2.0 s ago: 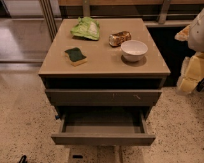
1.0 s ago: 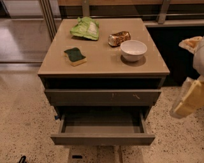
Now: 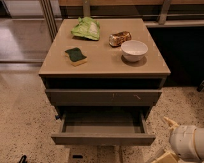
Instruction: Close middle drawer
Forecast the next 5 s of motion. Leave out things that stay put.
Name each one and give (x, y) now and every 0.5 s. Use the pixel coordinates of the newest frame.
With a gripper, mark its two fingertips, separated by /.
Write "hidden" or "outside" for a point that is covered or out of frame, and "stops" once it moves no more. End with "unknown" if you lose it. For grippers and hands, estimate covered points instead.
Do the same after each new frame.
grey drawer: (103, 125) (103, 125) (103, 125) (103, 125) (103, 125) (103, 125) (103, 125) (103, 124) (103, 120) (103, 117) (103, 113)
robot gripper: (164, 117)/(146, 162) (152, 130)/(144, 154) (145, 139)/(145, 142) (145, 141)/(145, 144) (144, 146)/(144, 149) (140, 147)/(140, 149) (136, 148)/(136, 151) (132, 143)/(132, 146) (131, 139)/(130, 141) (128, 134)/(128, 136) (126, 129)/(126, 131)

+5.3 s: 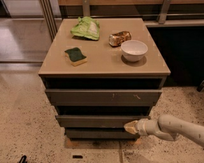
robot gripper: (125, 125)/(124, 127) (124, 124)/(124, 126) (124, 123)/(124, 124) (124, 122)/(124, 124) (125, 122)/(125, 124) (127, 120)/(126, 122) (128, 122)/(128, 124) (130, 127)/(130, 128) (135, 138)/(135, 140) (139, 137)/(133, 142) (151, 132)/(129, 150)

